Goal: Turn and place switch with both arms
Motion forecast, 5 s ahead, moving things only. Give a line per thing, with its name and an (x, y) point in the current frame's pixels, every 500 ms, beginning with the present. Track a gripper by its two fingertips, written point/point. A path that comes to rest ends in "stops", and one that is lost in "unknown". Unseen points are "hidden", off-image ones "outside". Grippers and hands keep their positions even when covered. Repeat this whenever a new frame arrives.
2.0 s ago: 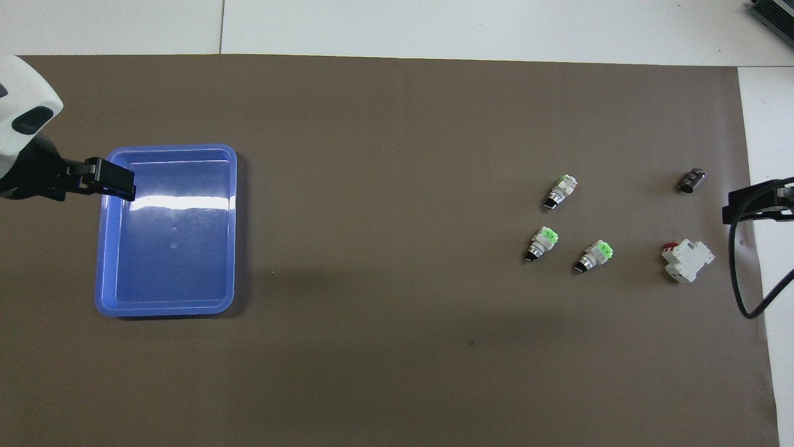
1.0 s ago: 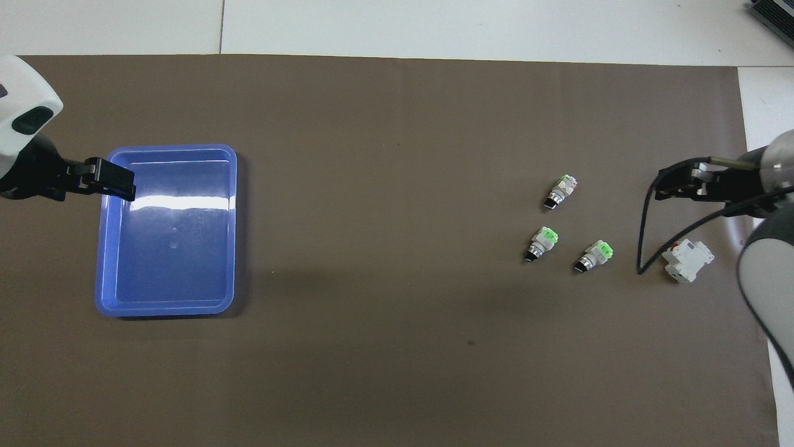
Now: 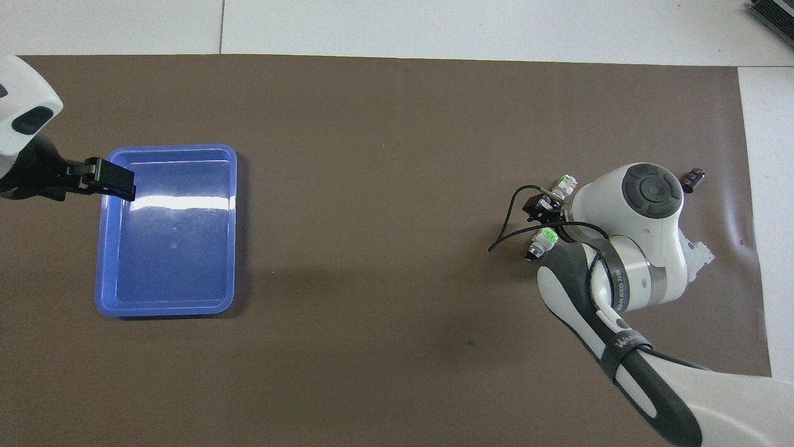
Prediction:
green and white rotary switch with black knob: (542, 243) (542, 243) (543, 247) (533, 233) (487, 211) (433, 209) (318, 213) (303, 227) (301, 232) stops
robot's left gripper: (129, 193)/(63, 193) (129, 193)/(63, 193) (129, 193)/(63, 193) (128, 192)/(62, 193) (128, 192)/(62, 193) (128, 192)/(62, 193) (129, 193)/(63, 193) (165, 201)/(108, 206) (216, 220)/(178, 247) (219, 207)/(204, 242) (260, 196)/(250, 237)
robot's right gripper: (567, 247)/(531, 220) (561, 256)/(527, 228) (553, 256)/(533, 239) (532, 239)/(521, 222) (487, 225)/(479, 200) (397, 208)/(397, 179) (317, 224)/(318, 194) (299, 241)/(298, 212) (298, 246)/(297, 216) stops

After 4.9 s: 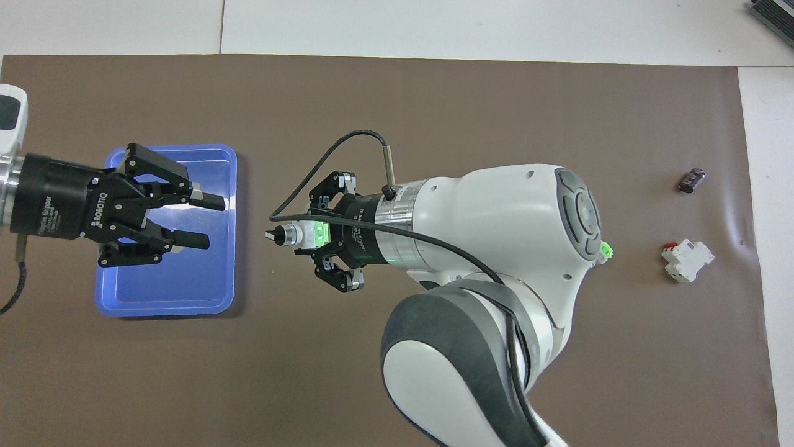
robot's left gripper: (258, 196)/(247, 236) (251, 199)/(244, 243) (264, 213)/(258, 255) (287, 223)/(282, 259) (278, 216)/(273, 256) (277, 217)/(273, 254) (277, 224)/(275, 246) (277, 231)/(276, 239) (278, 231)/(277, 239) (286, 235)/(283, 240) (291, 239)/(287, 241)

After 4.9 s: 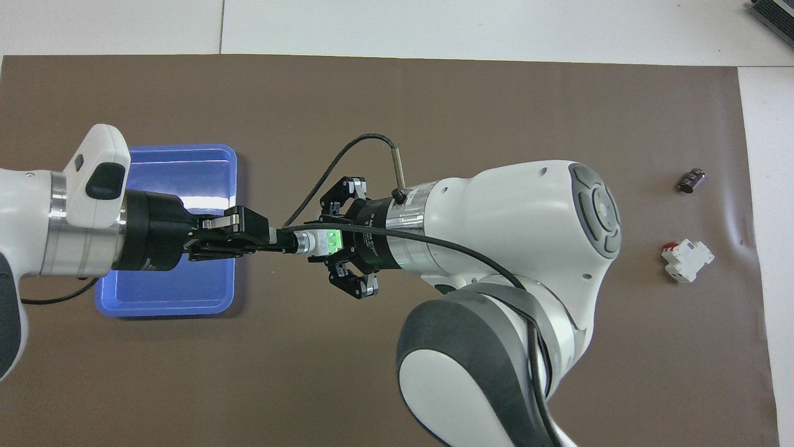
green and white rotary switch with black knob: (313, 242) (315, 245) (316, 245) (320, 253) (297, 252) (242, 256) (175, 257) (146, 252) (138, 247) stops
robot's left gripper: (290, 239)/(286, 241) (293, 242)/(289, 242) (295, 243)/(291, 242) (307, 251)/(303, 250) (307, 256)/(302, 255) (231, 252)/(226, 251) (151, 257)/(145, 257) (131, 252)/(126, 253) (124, 246)/(117, 246) (125, 229)/(82, 231) (171, 232)/(105, 225)
robot's right gripper: (312, 254)/(309, 224) (314, 256)/(311, 226) (316, 256)/(313, 227) (322, 265)/(315, 218) (338, 272)/(313, 209) (426, 237)/(386, 186) (564, 186)/(516, 153) (666, 182)/(605, 169) (772, 205)/(698, 197) (759, 207)/(687, 200) (754, 211)/(683, 204)

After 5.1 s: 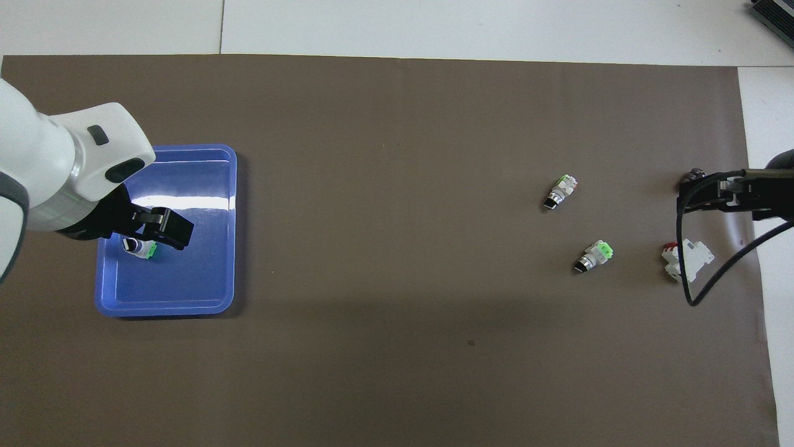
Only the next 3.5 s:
robot's left gripper: (179, 240)/(111, 231) (156, 233)/(83, 223) (162, 213)/(92, 205) (173, 208)/(104, 211) (173, 207)/(104, 210) (174, 206)/(105, 209) (167, 206)/(98, 210) (167, 207)/(97, 211)

